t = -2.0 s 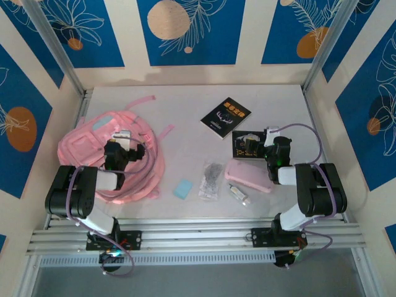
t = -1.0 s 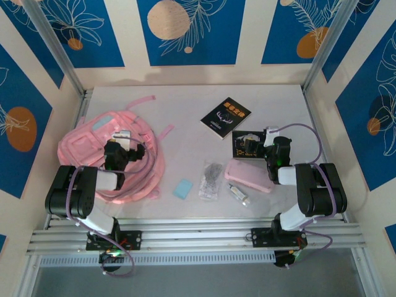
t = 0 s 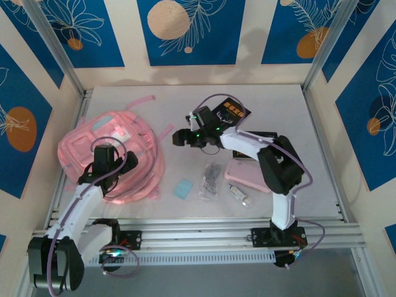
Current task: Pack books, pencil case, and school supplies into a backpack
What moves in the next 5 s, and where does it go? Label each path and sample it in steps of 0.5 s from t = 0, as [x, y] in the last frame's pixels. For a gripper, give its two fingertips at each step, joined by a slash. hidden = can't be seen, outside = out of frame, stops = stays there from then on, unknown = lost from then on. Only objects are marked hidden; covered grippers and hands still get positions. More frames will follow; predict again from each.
pink backpack: [112, 156] [112, 156] [147, 142] [166, 132] [166, 132] [166, 132] [167, 132] [177, 121] [168, 123] stops
black book with antlers: [226, 118] [226, 118] [226, 118] [228, 117] [228, 117] [229, 115] [231, 113] [235, 113] stops
robot's left gripper: [111, 167]/[130, 155] [113, 175]/[131, 163] [132, 158]/[149, 149] [141, 140]/[159, 133] [118, 146]/[139, 139] [124, 157]/[144, 149] [131, 164]/[150, 155] [136, 131]/[155, 125] [162, 132]/[179, 131] [185, 152]/[196, 151] [187, 147]/[196, 147]
robot's right gripper: [176, 136]/[190, 137] [154, 149]/[161, 150] [181, 152]/[181, 152] [191, 145]/[201, 147] [204, 132]/[214, 135] [200, 126]/[209, 130] [207, 124]/[207, 124] [209, 122]/[210, 123] [202, 124]/[203, 125] stops

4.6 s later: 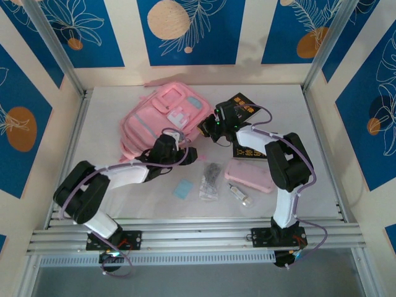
pink backpack: [165, 123] [167, 121] [169, 120] [170, 120] [166, 124] [169, 129] [173, 128] [171, 126] [166, 128] [170, 131] [172, 132]
robot's left gripper: [186, 151]/[196, 150] [188, 147]/[196, 146] [195, 142]/[196, 142] [188, 146]/[188, 146] [171, 160]/[171, 160] [189, 158]/[189, 158] [184, 163]/[185, 163] [163, 158]/[163, 157] [175, 170]/[175, 170] [193, 163]/[193, 163] [199, 164]/[199, 164]
robot's right gripper: [201, 124]/[201, 124] [203, 126]/[203, 127] [205, 125]/[205, 126] [207, 123]/[208, 123] [207, 118]/[207, 118] [205, 124]/[214, 136] [196, 143]/[196, 143] [200, 125]/[200, 125] [198, 124]/[199, 124] [207, 131]/[218, 141] [199, 142]/[204, 149]

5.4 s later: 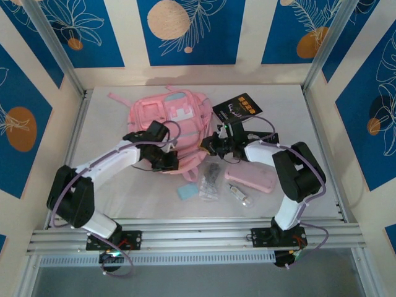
pink backpack: [171, 131] [175, 127] [176, 126] [178, 127] [181, 129] [182, 130] [181, 131] [167, 132] [145, 135] stops
robot's left gripper: [178, 167]/[178, 167] [155, 166]/[155, 166] [150, 156]/[151, 156] [154, 154]/[155, 154] [169, 152]/[169, 152] [159, 160]/[160, 160] [142, 151]/[142, 151] [117, 150]/[139, 145] [127, 143]/[148, 136] [171, 144]/[191, 141] [191, 147]/[210, 145]
robot's right gripper: [202, 142]/[203, 143] [207, 136]/[208, 136] [213, 132]/[214, 133] [211, 129]/[221, 136] [209, 144]/[220, 157] [217, 141]/[219, 143] [217, 137]/[219, 138] [201, 141]/[203, 142] [188, 134]/[199, 141] [250, 139]/[261, 151] [265, 147]/[270, 161]

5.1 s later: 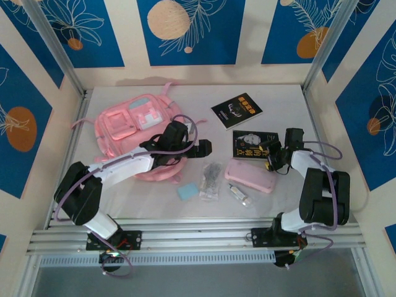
black book with portrait: [256, 145] [254, 142] [252, 139] [250, 138] [243, 136] [230, 132] [213, 138] [217, 149] [217, 154] stops
pink pencil case: [250, 176] [250, 176] [250, 177] [250, 177] [250, 177] [251, 178] [251, 178] [251, 178] [252, 179] [255, 180] [258, 180]
robot's left gripper: [191, 147]/[210, 145] [191, 147]/[210, 145] [191, 147]/[209, 145] [191, 147]/[209, 145] [190, 144]/[209, 141] [191, 125]/[205, 122] [200, 138]/[210, 132] [206, 142]/[210, 137] [205, 145]/[211, 141] [207, 148]/[211, 145] [205, 154]/[211, 151]
robot's right gripper: [266, 148]/[270, 161] [269, 149]/[271, 157] [267, 140]/[269, 145] [264, 138]/[264, 139] [258, 129]/[259, 129] [240, 122]/[240, 122] [224, 128]/[225, 128] [227, 140]/[227, 140] [232, 149]/[233, 151] [228, 150]/[230, 151] [227, 150]/[228, 150]

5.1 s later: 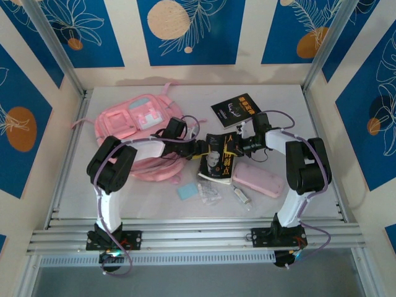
pink backpack: [142, 135] [142, 135] [142, 135] [142, 135] [142, 135] [142, 135] [142, 135] [142, 135] [142, 134] [146, 133] [154, 135]
black book with portrait: [218, 157] [220, 157] [215, 143] [204, 122] [194, 120] [192, 121] [196, 123] [205, 127] [210, 128] [214, 127] [217, 130]
robot's left gripper: [205, 154]/[212, 151] [211, 154]/[215, 151] [208, 146]/[209, 145] [194, 117]/[196, 116] [188, 122]/[188, 121] [183, 125]/[183, 123] [164, 134]/[177, 128] [155, 150]/[170, 154] [153, 144]/[167, 150] [169, 138]/[169, 138] [170, 117]/[170, 117]
robot's right gripper: [227, 150]/[227, 151] [228, 153]/[229, 153] [221, 139]/[236, 149] [211, 130]/[222, 146] [199, 123]/[203, 141] [205, 124]/[205, 128] [211, 121]/[212, 123] [222, 125]/[223, 127] [225, 126]/[226, 128] [237, 124]/[238, 126] [234, 127]/[236, 129]

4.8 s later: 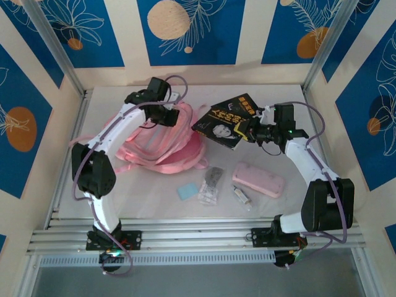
pink backpack: [154, 135] [153, 134] [153, 133] [153, 133] [150, 131] stops
black book with portrait: [220, 127] [209, 134] [189, 144] hidden hidden hidden hidden hidden hidden hidden hidden
black book with antlers: [237, 111] [237, 111] [237, 111] [237, 111] [237, 111] [237, 111] [237, 111] [236, 113] [233, 125] [230, 137] [229, 141]
robot's left gripper: [174, 120]/[174, 120] [167, 111]/[167, 111] [167, 108]/[167, 108] [167, 109]/[167, 109] [164, 111]/[164, 111] [154, 122]/[169, 121] [157, 124]/[171, 120] [164, 122]/[177, 118] [173, 126]/[185, 123] [193, 131]/[206, 130] [209, 138]/[221, 137]
robot's right gripper: [238, 126]/[240, 128] [232, 132]/[234, 134] [195, 135]/[196, 137] [169, 128]/[170, 130] [183, 127]/[192, 138] [233, 117]/[244, 128] [241, 117]/[251, 126] [243, 115]/[247, 121] [245, 114]/[245, 114] [245, 136]/[246, 137] [244, 141]/[245, 141]

